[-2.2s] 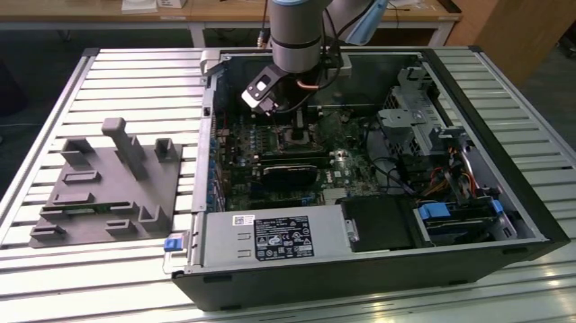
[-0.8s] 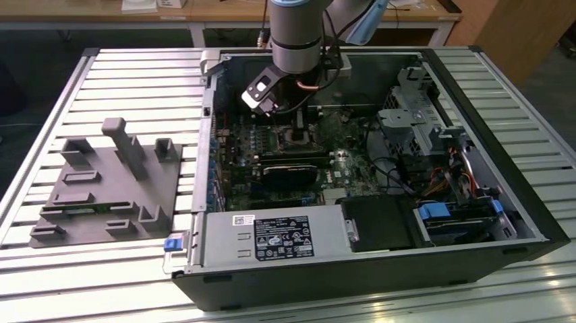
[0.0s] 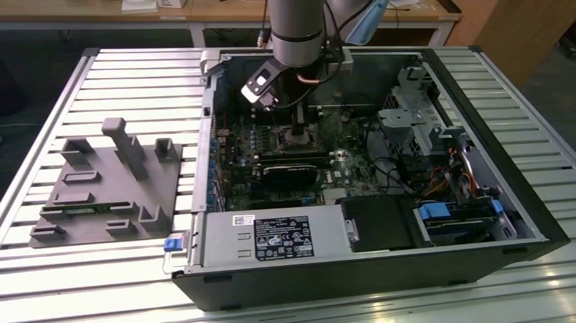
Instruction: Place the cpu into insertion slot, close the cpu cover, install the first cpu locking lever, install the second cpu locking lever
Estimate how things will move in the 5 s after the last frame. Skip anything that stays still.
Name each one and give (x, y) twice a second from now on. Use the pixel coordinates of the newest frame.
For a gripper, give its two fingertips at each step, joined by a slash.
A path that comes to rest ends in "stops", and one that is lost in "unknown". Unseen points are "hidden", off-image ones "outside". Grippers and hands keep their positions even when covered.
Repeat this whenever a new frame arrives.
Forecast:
gripper: (298, 138)/(298, 138) (298, 134)/(298, 134) (299, 129)/(299, 129) (299, 128)/(299, 128) (299, 127)/(299, 127) (299, 127)/(299, 127) (299, 125)/(299, 125) (299, 124)/(299, 124) (299, 124)/(299, 124) (301, 124)/(301, 124) (305, 124)/(305, 123)

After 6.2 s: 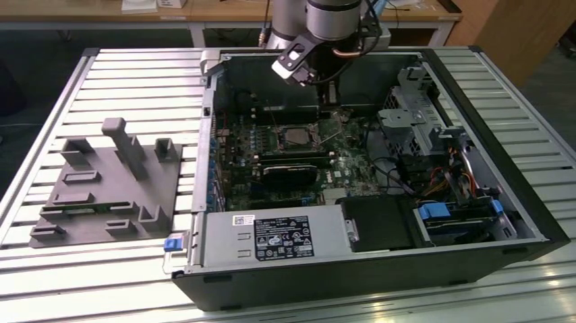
gripper: (322, 123)/(322, 122) (330, 122)/(330, 122) (338, 122)/(338, 122) (346, 122)/(346, 121) (351, 121)/(351, 121) (351, 123)/(351, 123) (349, 126)/(349, 126) (348, 129)/(348, 129) stops

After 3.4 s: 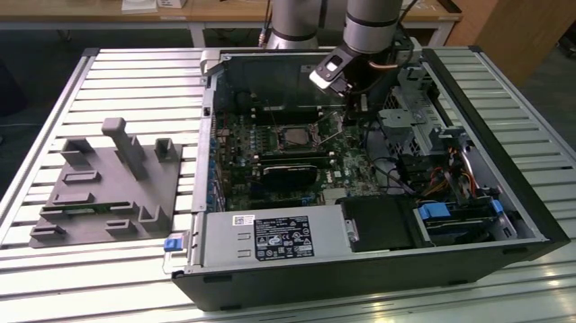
metal CPU socket cover: (328, 127) (328, 127) (328, 127) (328, 127) (328, 127) (328, 127) (326, 126) (323, 125) (320, 124) (317, 124) (311, 124)
gripper: (348, 129)/(348, 128) (347, 130)/(347, 129) (347, 130)/(347, 129) (344, 130)/(344, 130) (343, 130)/(343, 130) (342, 130)/(342, 130) (339, 130)/(339, 130) (335, 130)/(335, 130) (330, 130)/(330, 130) (325, 130)/(325, 130) (319, 130)/(319, 129)

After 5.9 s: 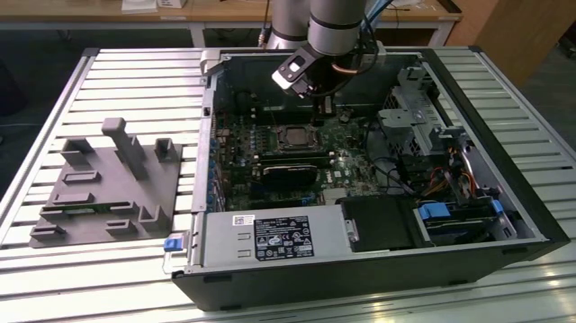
gripper: (316, 130)/(316, 129) (312, 130)/(312, 130) (308, 131)/(307, 131) (304, 132)/(304, 132) stops

